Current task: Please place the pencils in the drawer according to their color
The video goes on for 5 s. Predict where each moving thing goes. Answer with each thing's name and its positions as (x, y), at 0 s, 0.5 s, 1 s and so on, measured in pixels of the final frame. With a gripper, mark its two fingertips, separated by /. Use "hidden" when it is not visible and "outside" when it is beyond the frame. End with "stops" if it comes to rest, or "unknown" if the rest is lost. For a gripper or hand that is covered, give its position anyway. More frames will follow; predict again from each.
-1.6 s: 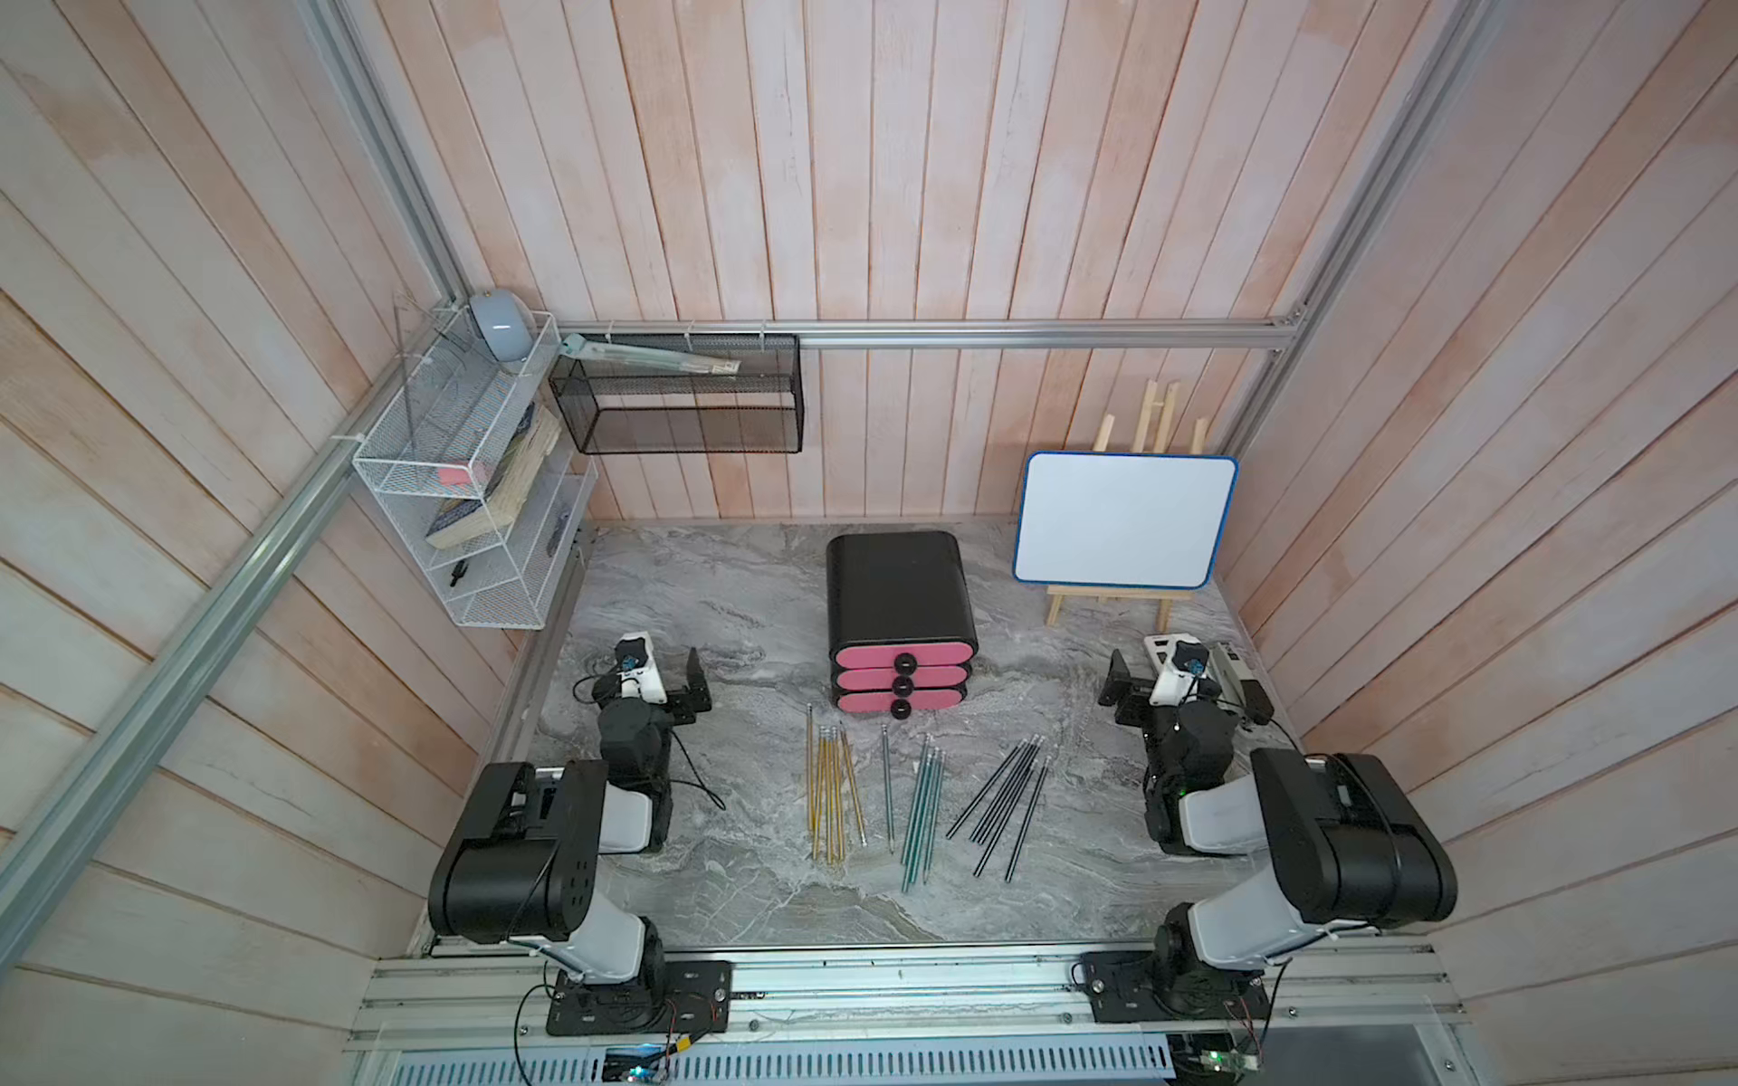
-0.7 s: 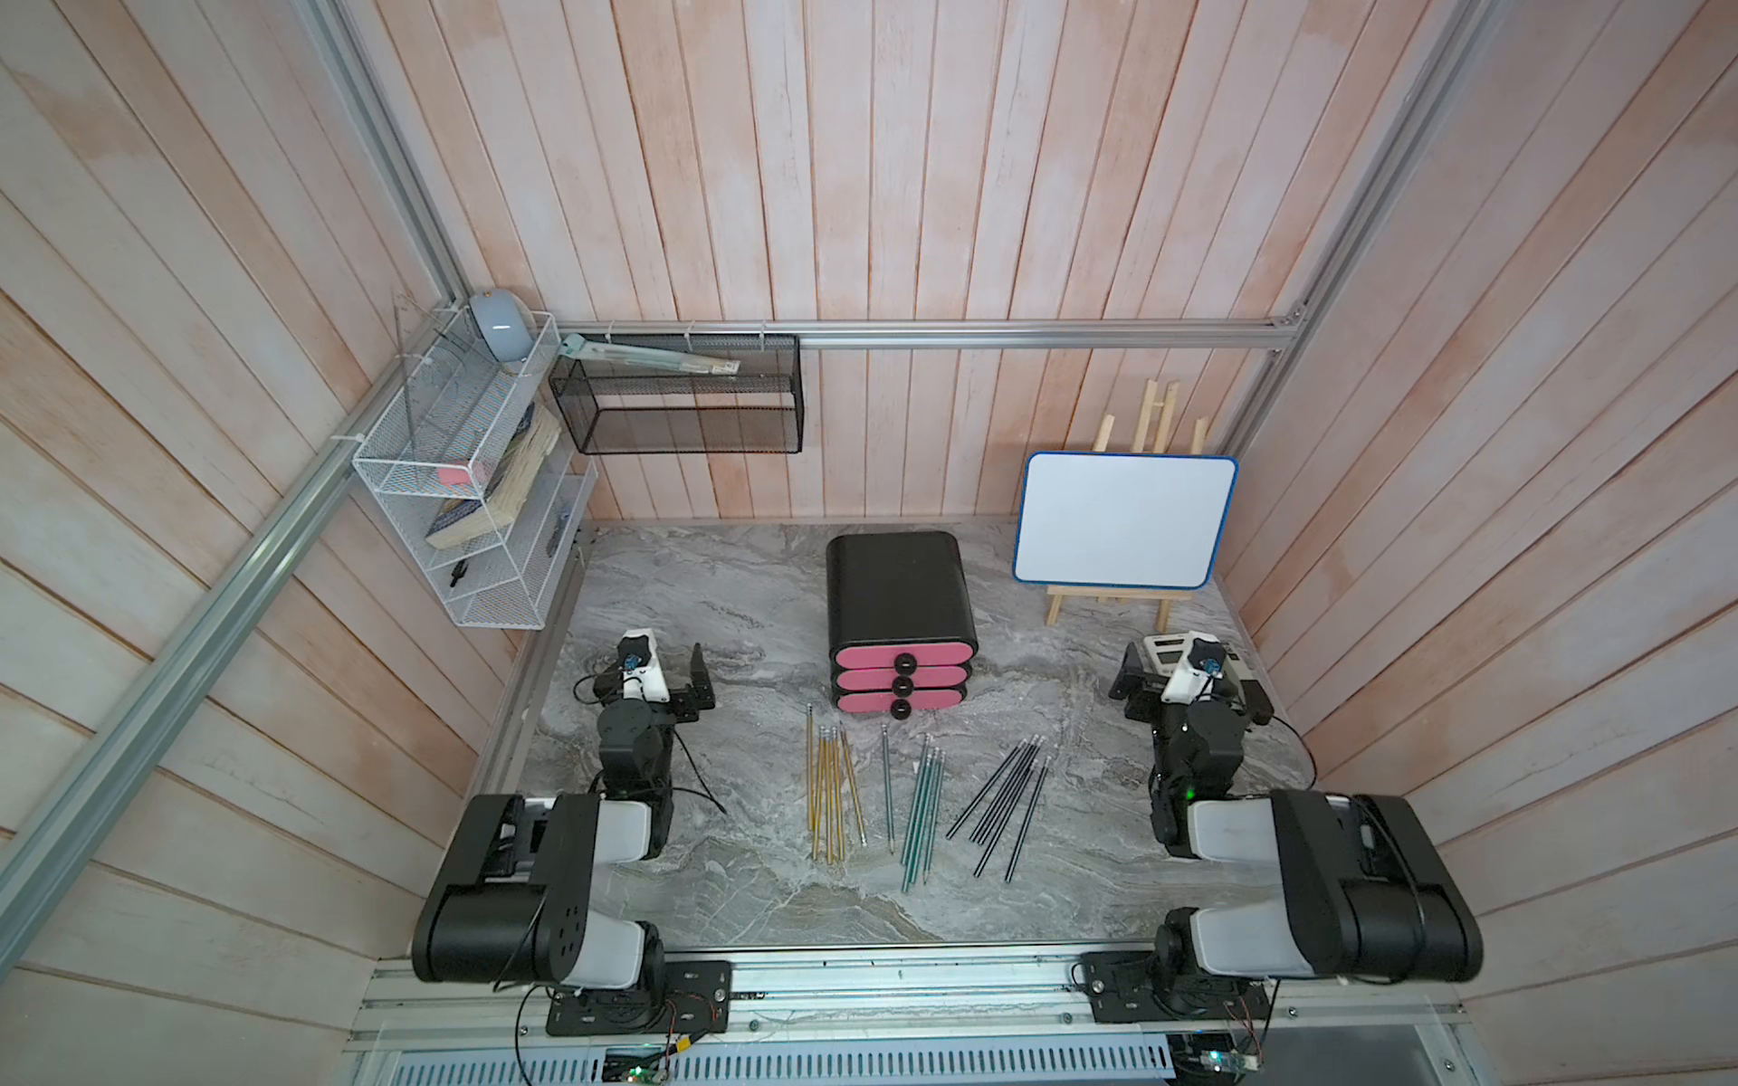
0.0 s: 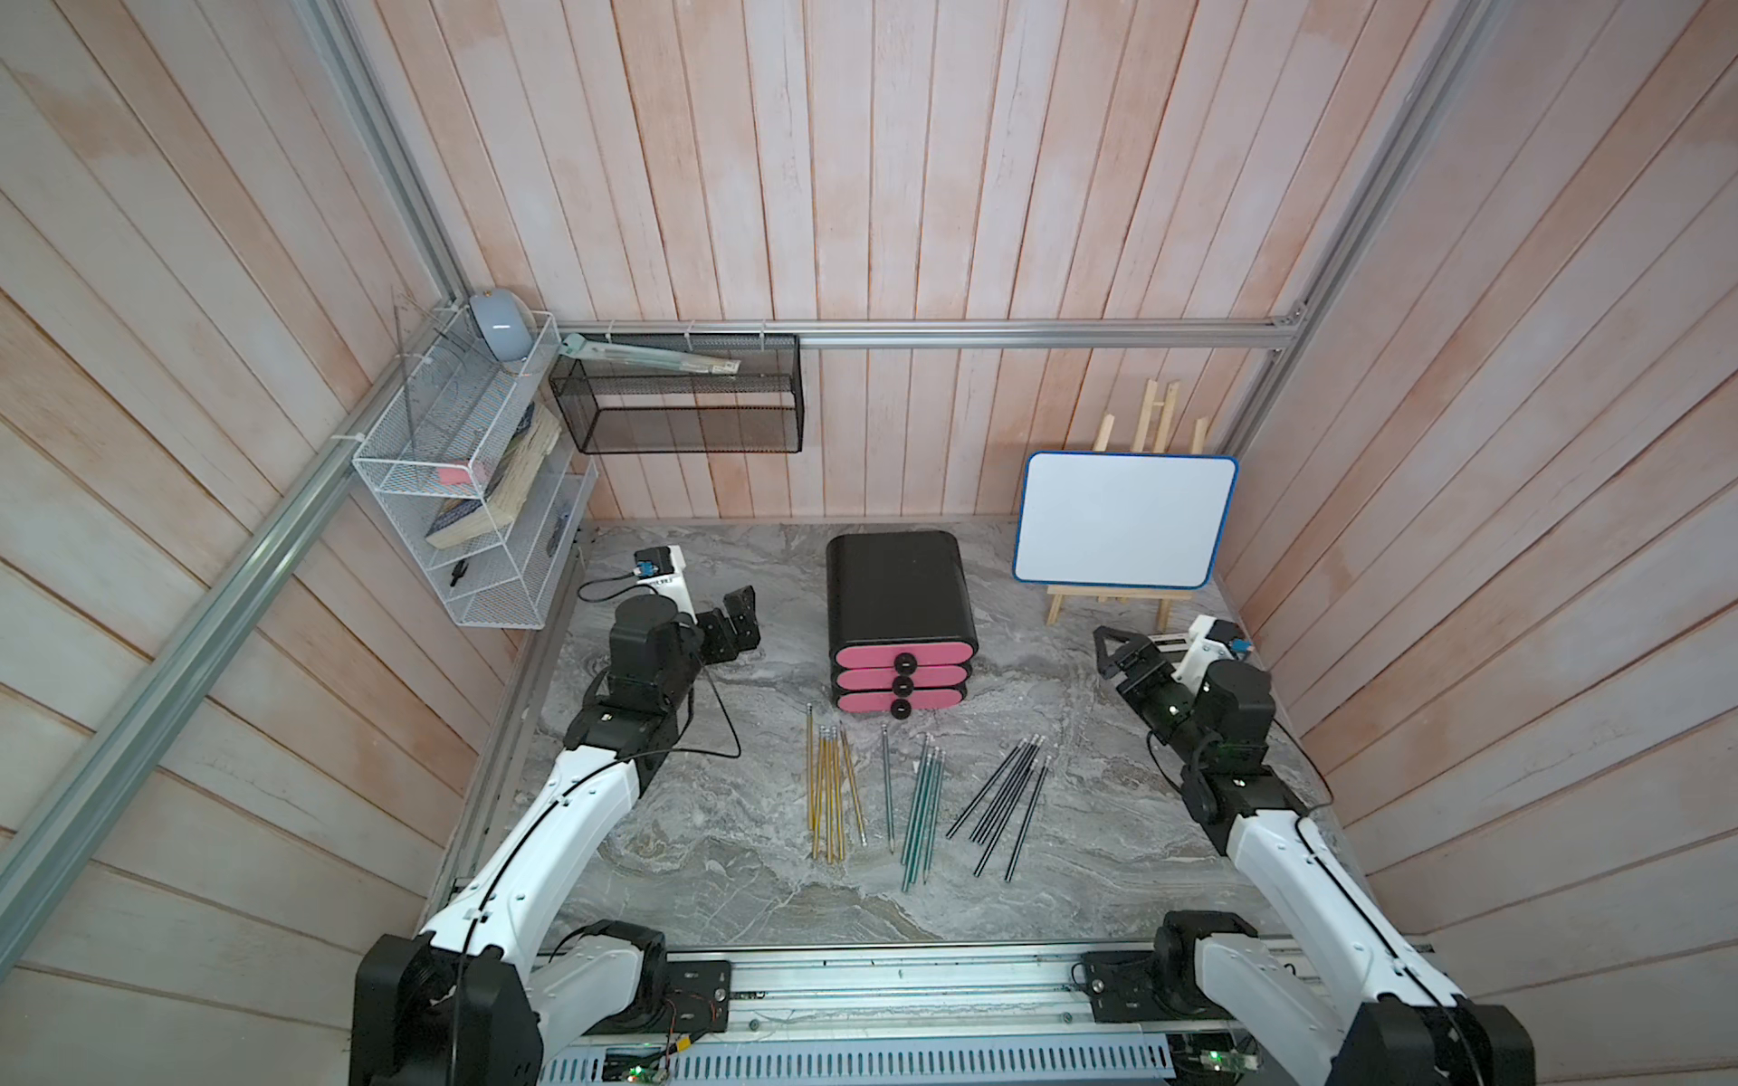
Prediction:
black drawer cabinet: (902, 622) (902, 622) (897, 617) (885, 605) (873, 587) (861, 565) stops
pink drawer with black knob: (904, 654) (904, 654) (900, 649) (890, 637) (885, 615) (885, 586) stops
robot's left gripper: (688, 605)/(753, 592) (754, 630)/(812, 613) (770, 634)/(824, 615) (773, 635)/(827, 614) (768, 630)/(822, 608) (752, 592)/(804, 566) (766, 567)/(818, 543) (776, 569)/(826, 546) stops
robot's right gripper: (1097, 630)/(1127, 665) (960, 621)/(986, 651) (936, 635)/(961, 668) (914, 621)/(938, 657) (891, 580)/(913, 616) (906, 555)/(926, 591) (906, 572)/(914, 602) (894, 583)/(900, 609) (892, 584)/(896, 605) (891, 590)/(893, 603) (900, 608)/(903, 627)

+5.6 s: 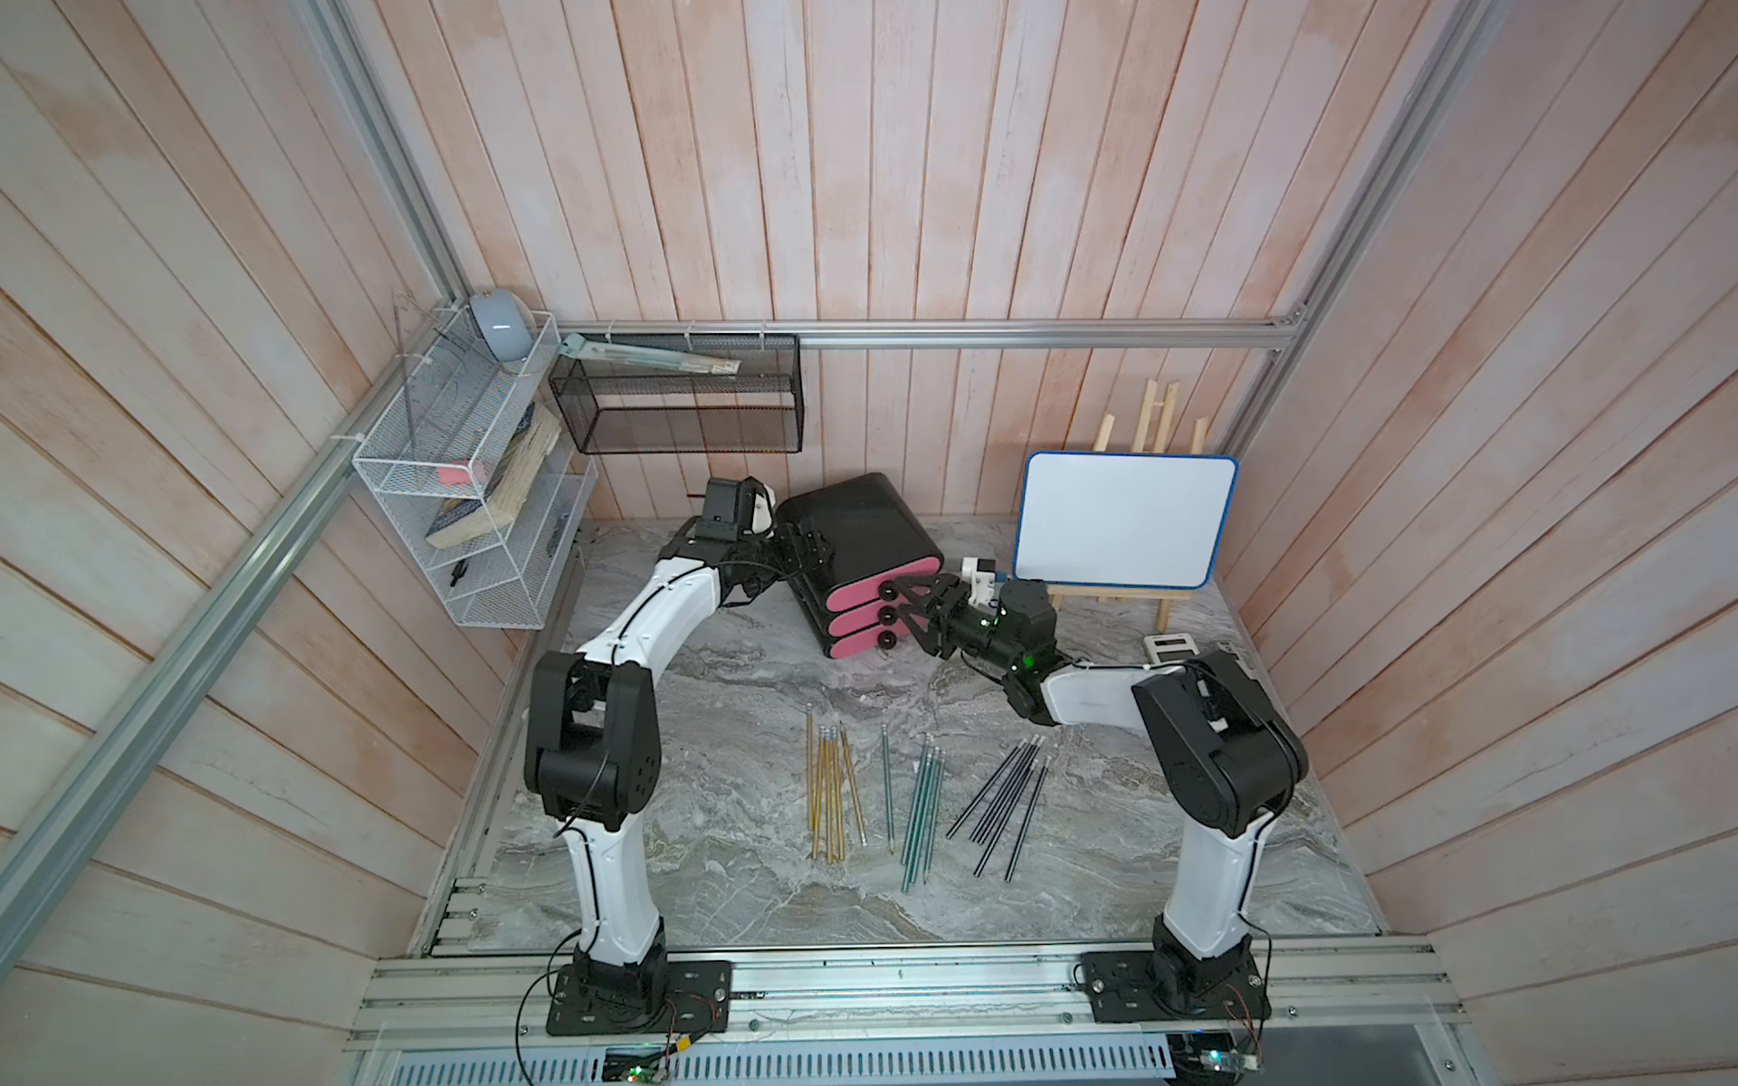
pink drawer with black knob: (883, 584) (885, 586) (887, 588) (893, 596) (900, 608) (904, 618) stops
robot's left gripper: (784, 569)/(833, 546) (786, 569)/(836, 546) (788, 569)/(837, 546) (789, 568)/(839, 545) (790, 567)/(839, 545) (791, 568)/(839, 545) (790, 568)/(839, 544) (743, 542)/(793, 515) (720, 648)/(774, 618) (655, 680)/(706, 637) (662, 690)/(707, 645)
robot's right gripper: (893, 581)/(896, 609) (884, 583)/(886, 609) (882, 585)/(882, 600) (895, 607)/(896, 622) (915, 638)/(915, 653) (923, 651)/(923, 666) (928, 653)/(933, 690) (941, 658)/(954, 696) (898, 660)/(927, 681) (783, 680)/(825, 679) (781, 694)/(815, 689)

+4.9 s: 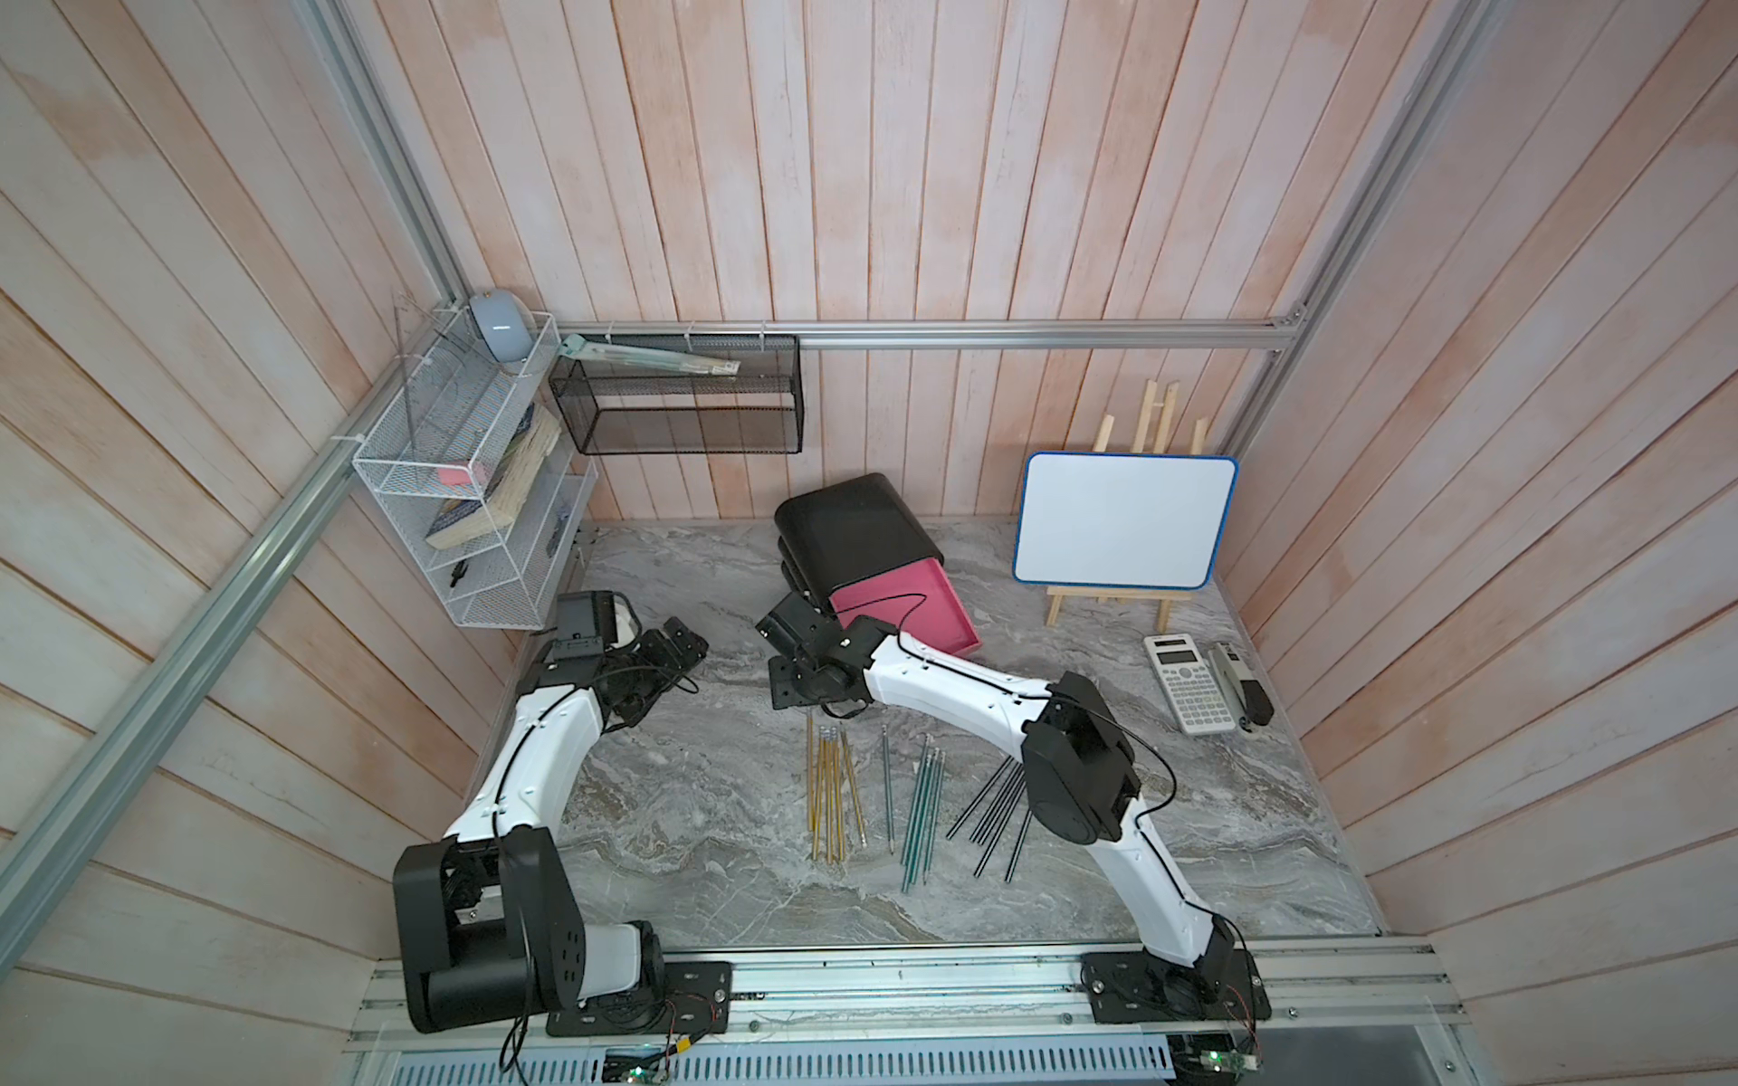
yellow pencil: (809, 774) (809, 774) (809, 774) (817, 771) (803, 769) (790, 757) (802, 720) (874, 654) (908, 625) stops
robot's left gripper: (660, 689)/(706, 644) (666, 689)/(710, 644) (670, 692)/(713, 647) (671, 694)/(713, 648) (670, 692)/(713, 646) (669, 686)/(712, 641) (704, 678)/(750, 637) (752, 655)/(801, 619) (780, 646)/(831, 613) stops
robot's right gripper: (775, 688)/(812, 683) (795, 710)/(820, 707) (798, 710)/(811, 708) (801, 709)/(807, 709) (784, 713)/(789, 712) (764, 676)/(770, 676) (781, 638)/(786, 639) (884, 578)/(888, 580) (941, 555)/(945, 557) (950, 541)/(954, 544) (926, 566)/(930, 569)

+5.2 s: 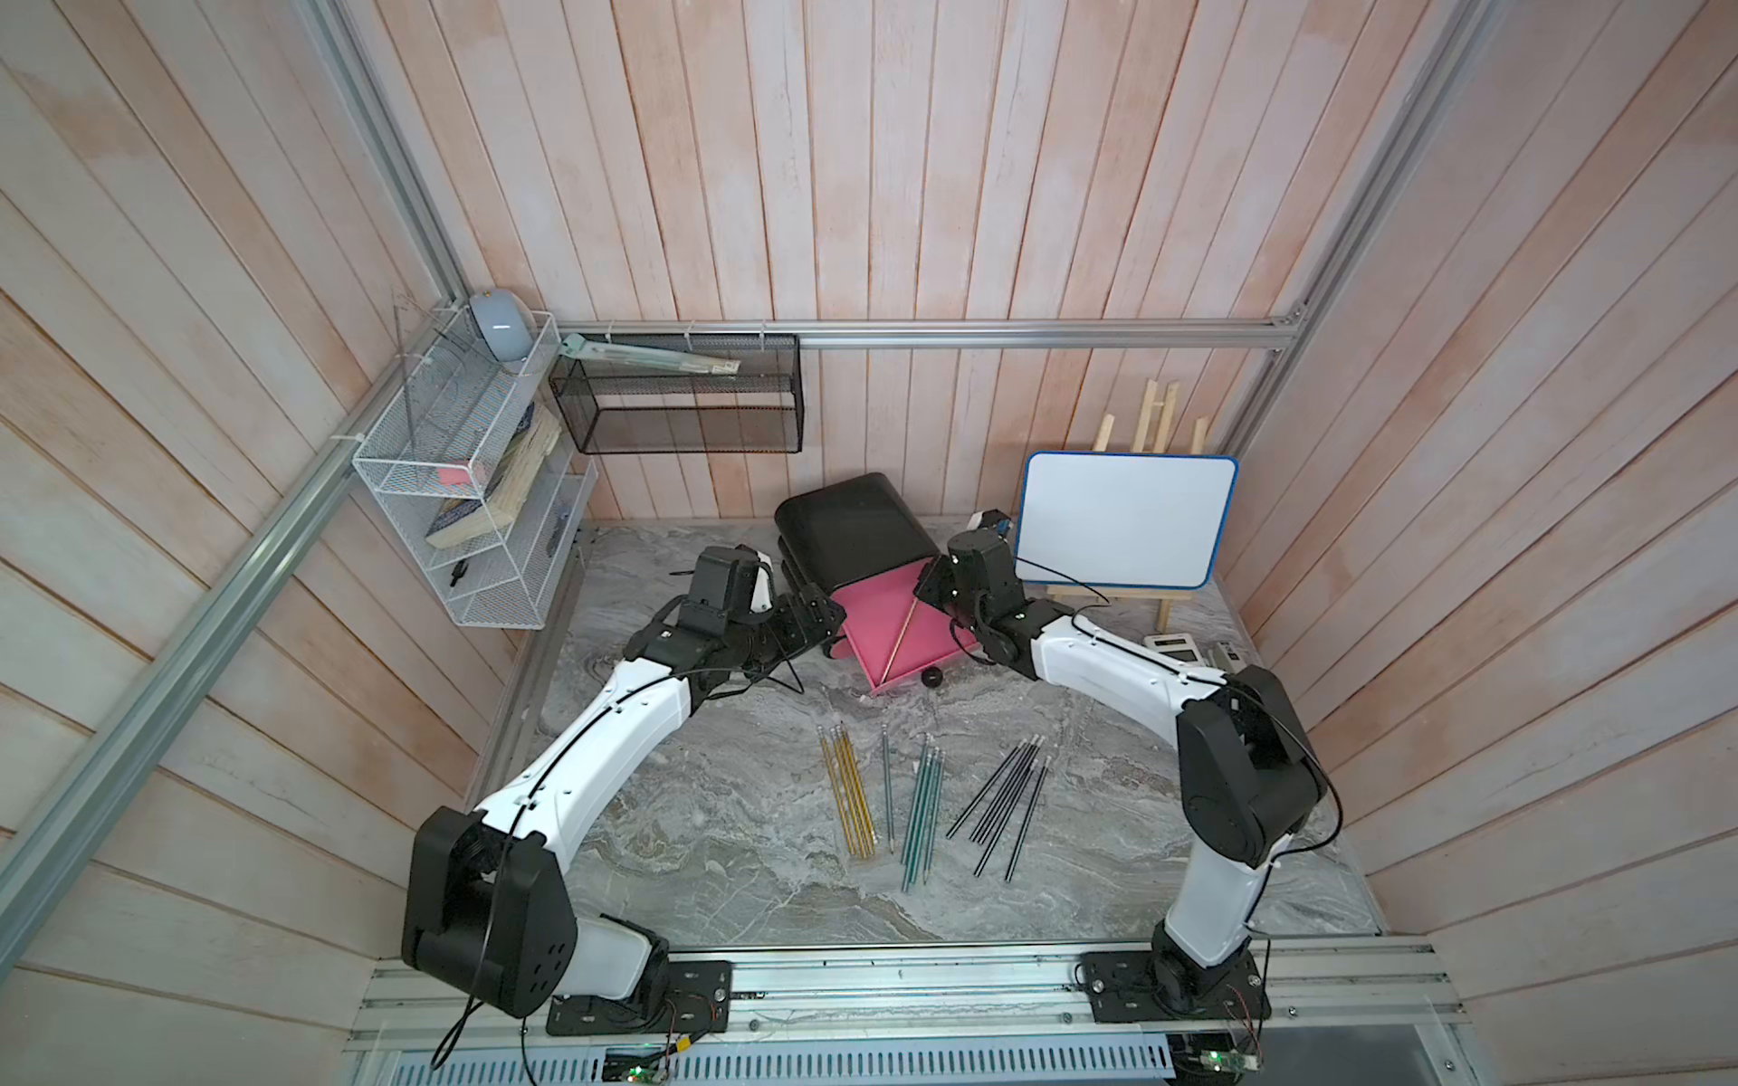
robot's left gripper: (792, 646)/(844, 613) (790, 642)/(842, 609) (733, 680)/(786, 643) (683, 712)/(732, 666) stops
robot's right gripper: (923, 567)/(930, 571) (914, 556)/(936, 567) (846, 597)/(870, 602) (790, 687)/(815, 684) (796, 731)/(818, 727) (803, 740)/(823, 735) (805, 728)/(825, 724) (808, 729)/(825, 726) (809, 734)/(820, 731) (808, 735)/(813, 734) (794, 745)/(799, 743)

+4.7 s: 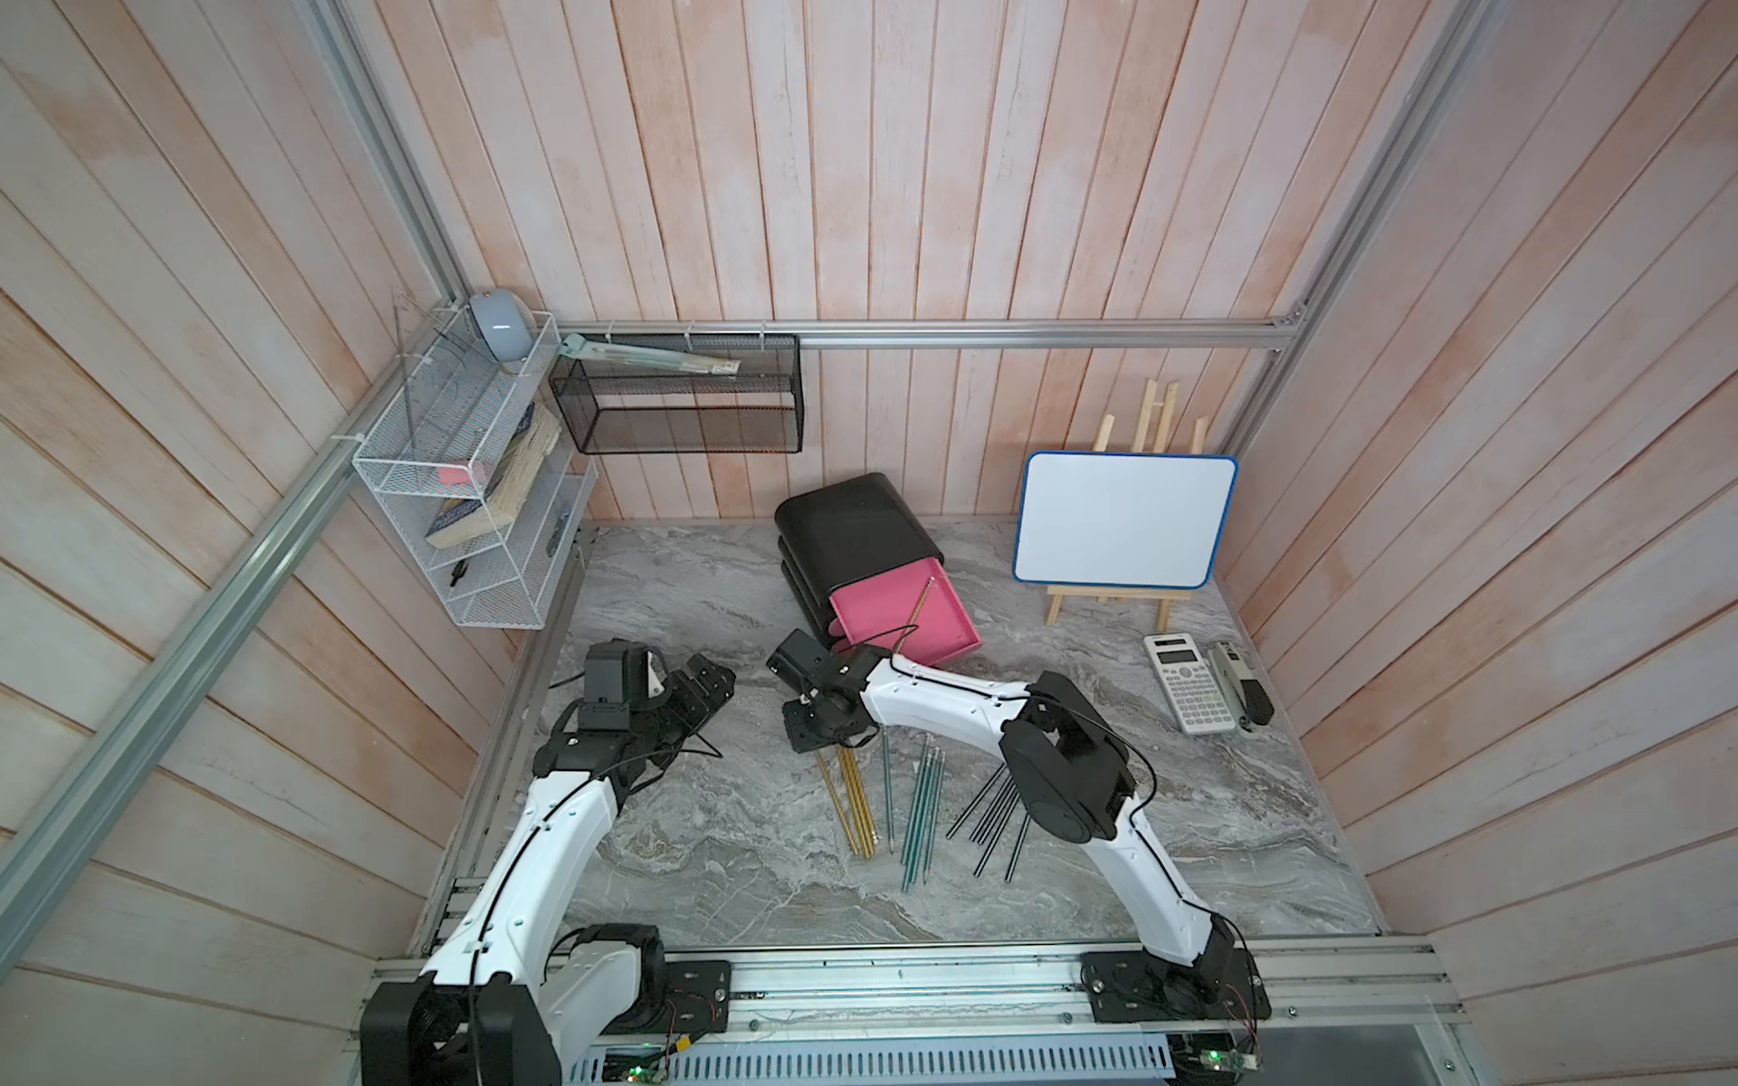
yellow pencil: (834, 798) (818, 808) (810, 756) (836, 679) (883, 643) (918, 616) (909, 618) stops
robot's left gripper: (689, 723)/(732, 675) (690, 721)/(733, 673) (703, 723)/(747, 677) (733, 690)/(777, 646) (778, 656)/(826, 617) (801, 646)/(851, 608) (804, 642)/(854, 605) (805, 640)/(855, 603) (799, 645)/(850, 610) (749, 689)/(800, 651) (713, 714)/(760, 669)
robot's right gripper: (804, 737)/(810, 736) (786, 741)/(791, 740) (775, 685)/(780, 685) (829, 599)/(834, 601) (897, 575)/(901, 577) (948, 546)/(952, 549) (944, 539)/(948, 542) (915, 561)/(923, 567) (911, 567)/(927, 576) (844, 642)/(864, 645) (798, 699)/(820, 696)

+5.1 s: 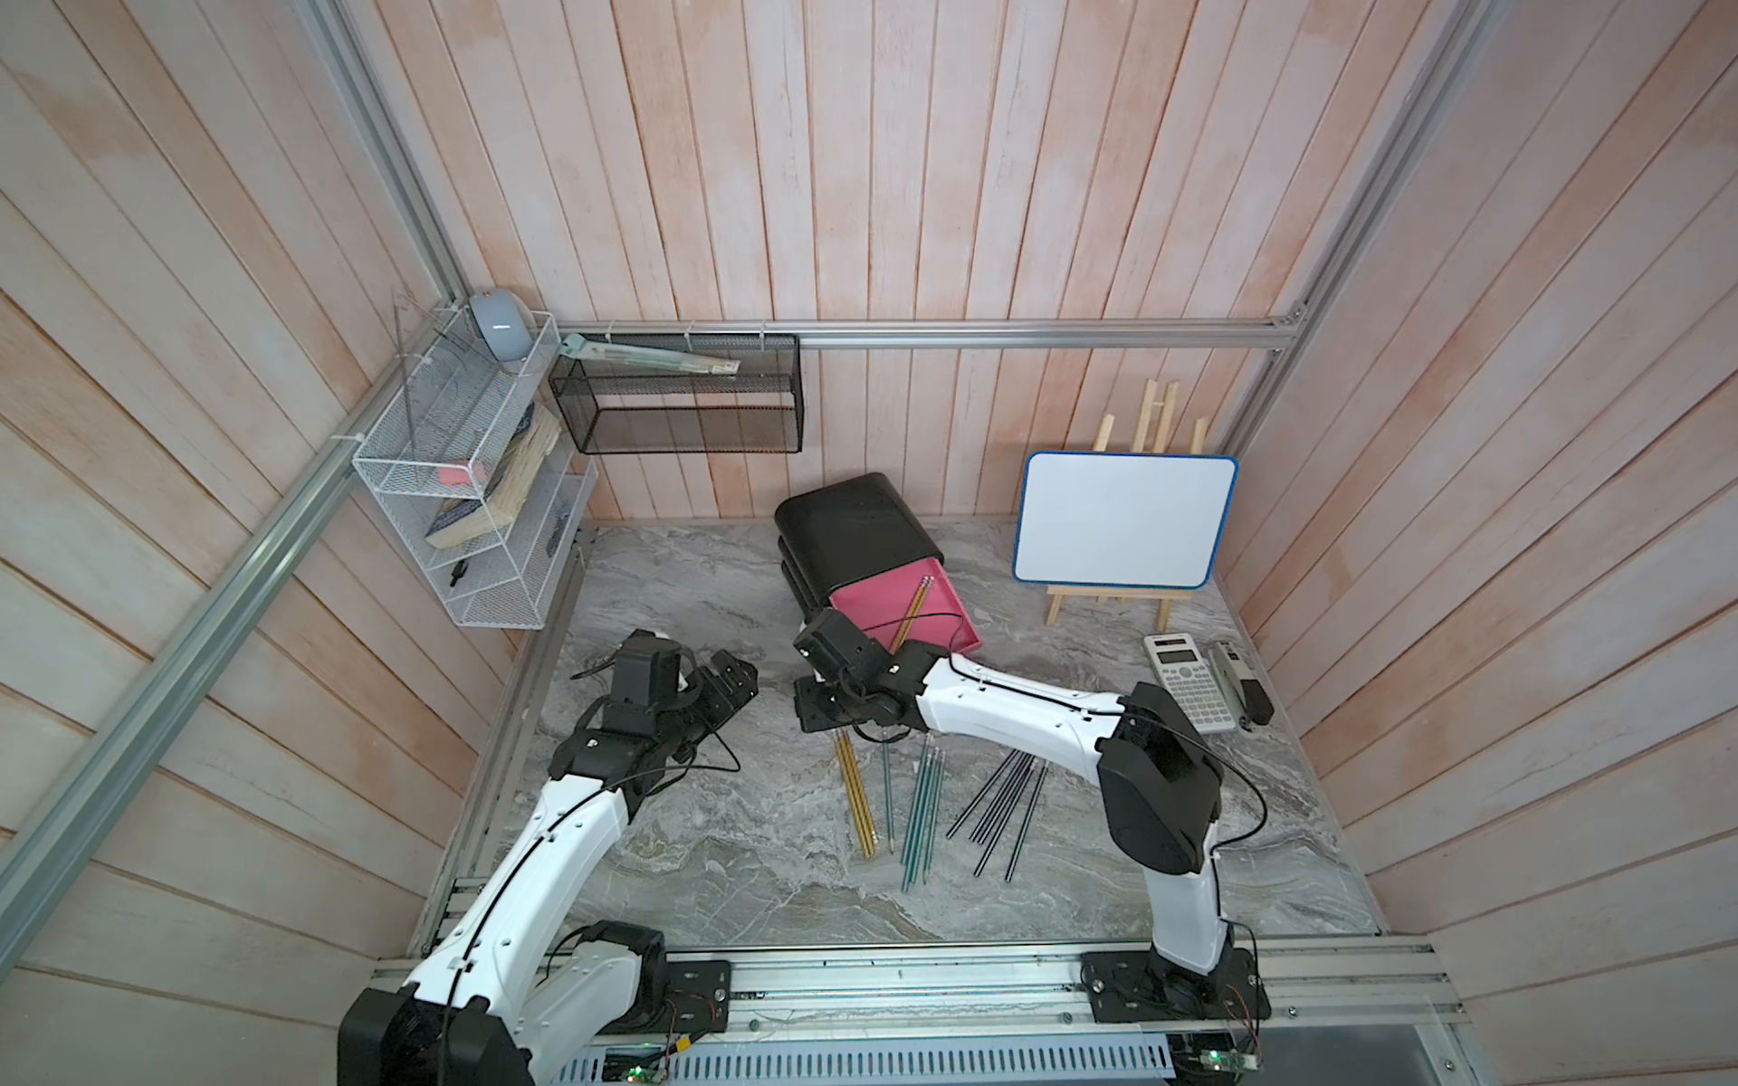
robot's right gripper: (796, 708)/(817, 704) (809, 742)/(830, 736) (812, 746)/(833, 740) (816, 745)/(837, 740) (822, 742)/(842, 736) (824, 731)/(845, 726) (827, 728)/(847, 723) (833, 735)/(852, 731) (820, 737)/(838, 733) stops

